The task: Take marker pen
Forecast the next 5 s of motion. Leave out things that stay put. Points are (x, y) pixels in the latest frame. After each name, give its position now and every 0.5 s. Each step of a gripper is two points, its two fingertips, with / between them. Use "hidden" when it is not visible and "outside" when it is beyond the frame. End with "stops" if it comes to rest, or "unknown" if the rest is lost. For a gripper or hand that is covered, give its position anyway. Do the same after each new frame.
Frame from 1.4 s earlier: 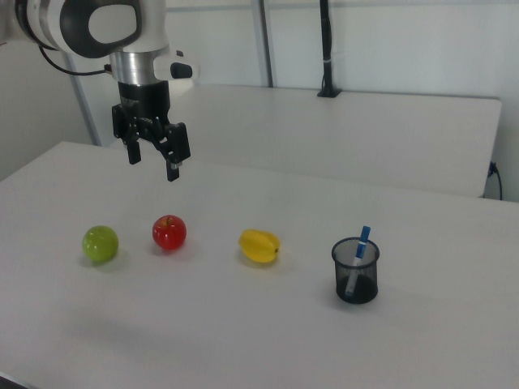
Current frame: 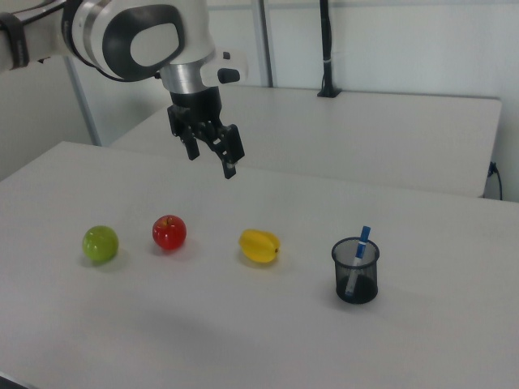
blue and white marker pen: (358, 261) (358, 261) (358, 261) (358, 261) (358, 261) (358, 261) (358, 260) (358, 259) (358, 259) (363, 249) (350, 236)
gripper: (227, 177)/(192, 160) (278, 182)/(245, 165) (324, 198)/(291, 181) (353, 217)/(324, 200) (374, 226)/(349, 211) (372, 229)/(350, 218) (371, 236)/(351, 226) (374, 231)/(361, 224) (371, 227)/(365, 224) (375, 219)/(369, 216) (377, 194)/(371, 191)

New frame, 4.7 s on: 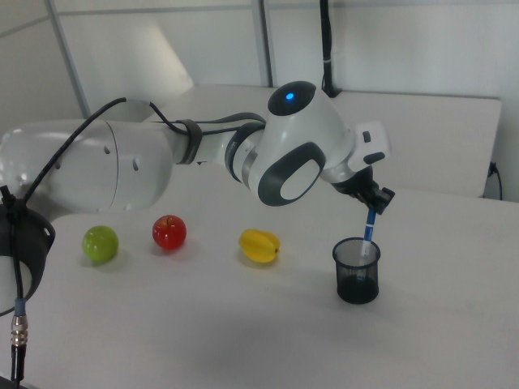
blue and white marker pen: (367, 243) (335, 230) (303, 217) (222, 220) (169, 232) (147, 249) (127, 264) (123, 270) (123, 272) stops
gripper: (380, 210)/(374, 207) (368, 179)/(362, 177) (322, 182)/(316, 179) (237, 197)/(231, 195) (172, 209)/(167, 207) (142, 238)/(137, 236) (145, 250)/(141, 248) (141, 259)/(137, 257) (144, 264)/(133, 257) (152, 260)/(136, 252) (158, 227)/(131, 218)

